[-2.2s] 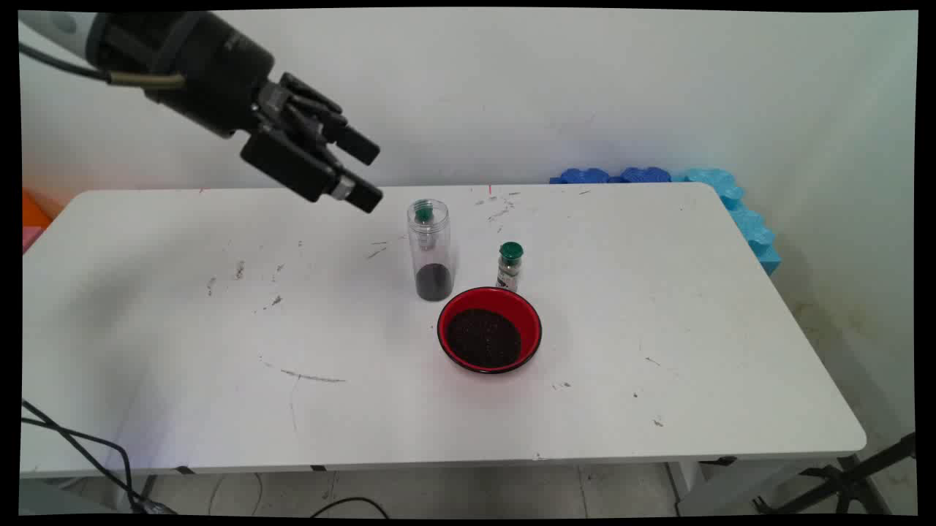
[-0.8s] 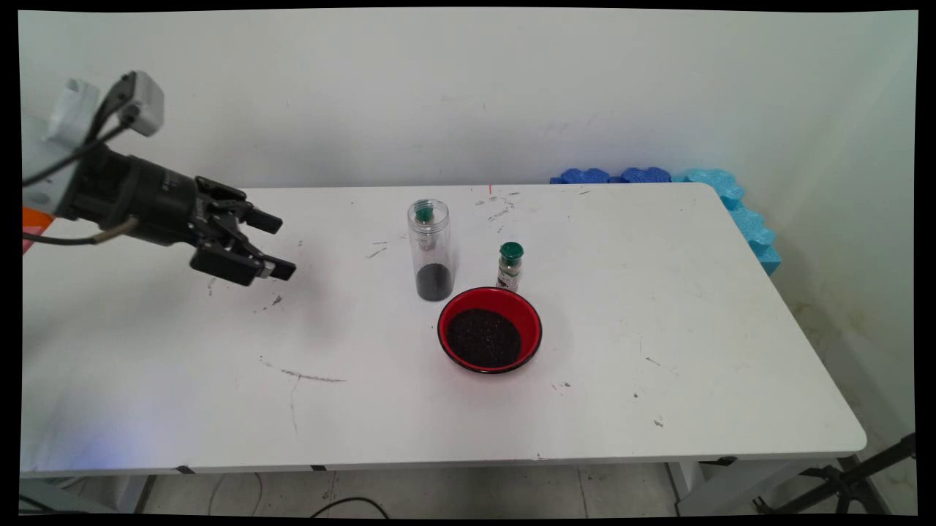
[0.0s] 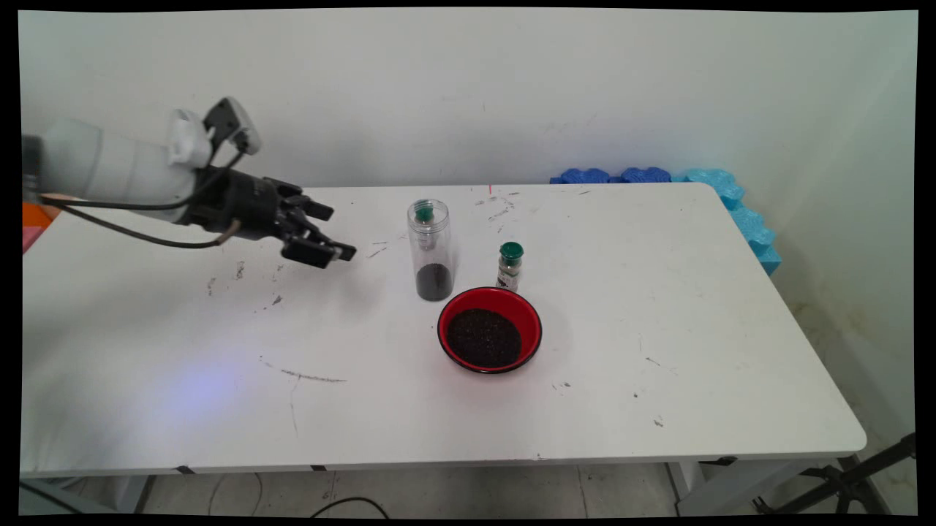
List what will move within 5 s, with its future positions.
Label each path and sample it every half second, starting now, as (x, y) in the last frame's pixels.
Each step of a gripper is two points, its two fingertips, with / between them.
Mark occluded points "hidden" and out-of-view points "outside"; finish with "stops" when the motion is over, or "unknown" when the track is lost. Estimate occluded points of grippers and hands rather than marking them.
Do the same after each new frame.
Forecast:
clear plastic jar: (430, 250) (430, 250) (430, 250) (430, 250) (430, 250) (427, 248) (399, 235) (375, 240) (351, 245) (396, 271) (450, 300)
black two-finger gripper: (354, 254)/(332, 215) (395, 252)/(373, 215) (411, 252)/(390, 215) (426, 253)/(404, 216) (439, 253)/(418, 217) (435, 247)/(421, 221) (408, 234)/(393, 205) (383, 237)/(372, 205) (359, 239)/(351, 205) (404, 263)/(396, 227) (459, 291)/(452, 253)

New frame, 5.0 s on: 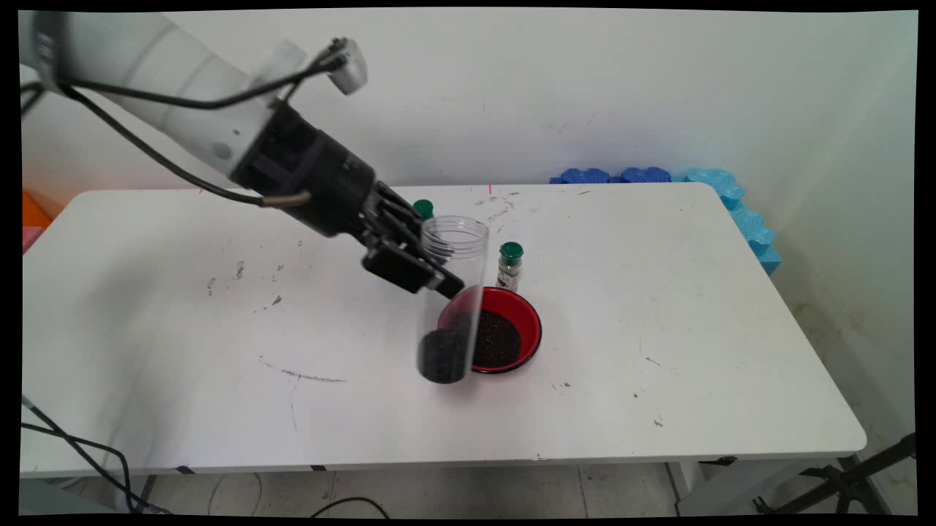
clear plastic jar: (450, 300) (471, 324) (480, 337) (486, 344) (495, 344) (506, 344) (518, 340) (530, 331) (539, 323) (544, 317) (548, 312)
black two-finger gripper: (459, 291)/(452, 253) (481, 310)/(471, 278) (493, 314)/(486, 291) (499, 308)/(485, 305) (504, 301)/(479, 314) (508, 295)/(473, 320) (514, 289)/(471, 324) (521, 283)/(478, 324) (526, 278)/(486, 324) (527, 275)/(490, 323) (529, 273)/(494, 323)

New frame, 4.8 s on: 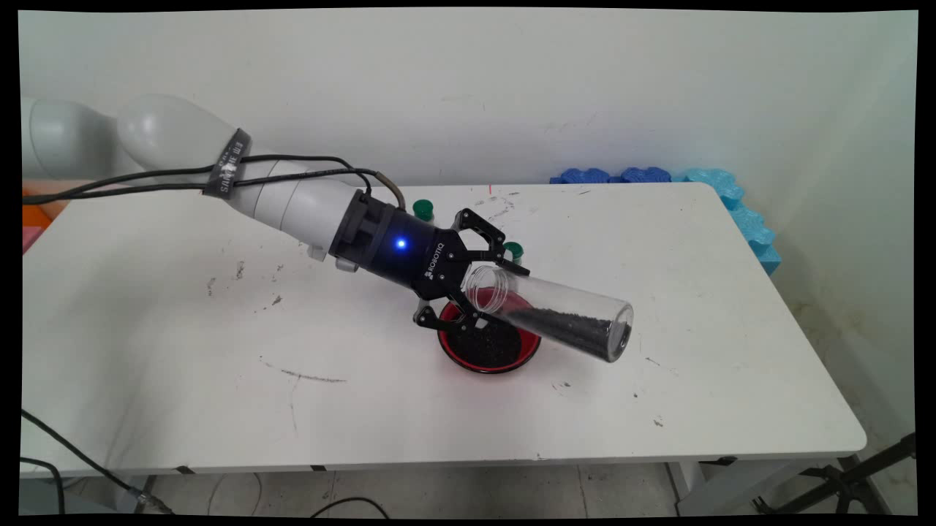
clear plastic jar: (547, 313) (550, 310) (554, 308) (557, 303) (560, 291) (562, 281) (565, 274) (570, 265) (574, 253) (578, 241) (576, 238)
black two-finger gripper: (528, 273)/(493, 323) (530, 272)/(497, 322) (531, 271)/(501, 322) (533, 267)/(506, 319) (535, 259)/(516, 311) (537, 254)/(522, 307) (540, 249)/(528, 302) (543, 242)/(534, 295) (546, 233)/(537, 286) (548, 224)/(541, 278) (546, 221)/(540, 276)

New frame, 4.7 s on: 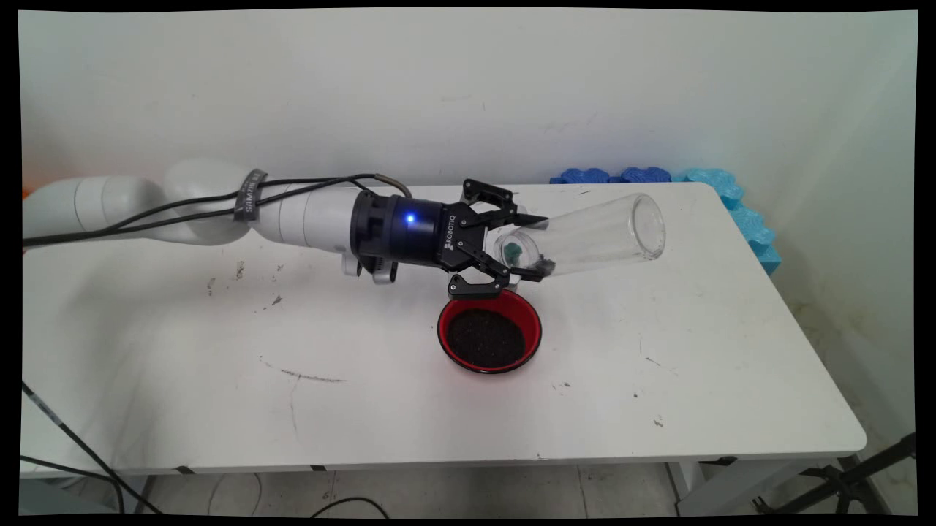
clear plastic jar: (579, 237) (574, 238) (568, 243) (557, 262) (540, 285) (525, 294) (515, 292) (513, 272) (507, 248) (494, 217) (482, 186)
black two-finger gripper: (548, 221)/(543, 275) (544, 221)/(539, 276) (539, 225)/(534, 281) (532, 236)/(519, 292) (521, 248)/(496, 300) (514, 251)/(482, 292) (510, 246)/(477, 276) (511, 230)/(484, 251) (508, 212)/(486, 220) (498, 190)/(480, 184) (488, 168)/(474, 147)

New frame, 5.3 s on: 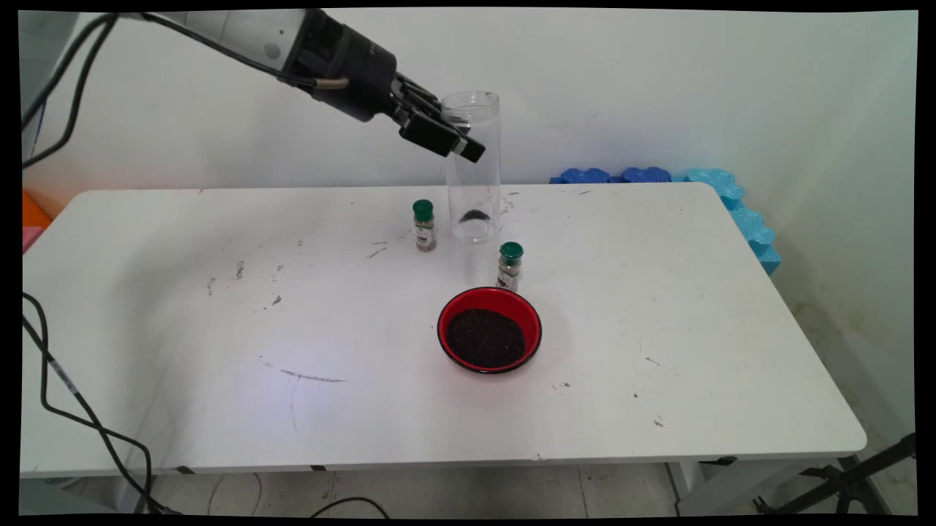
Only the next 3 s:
clear plastic jar: (472, 167) (460, 155) (443, 159) (425, 193) (420, 224) (424, 241) (429, 250)
black two-finger gripper: (480, 153)/(468, 124) (465, 145)/(455, 114) (449, 152)/(439, 120) (427, 189)/(417, 156) (424, 219)/(413, 188) (431, 237)/(418, 208) (437, 248)/(423, 221)

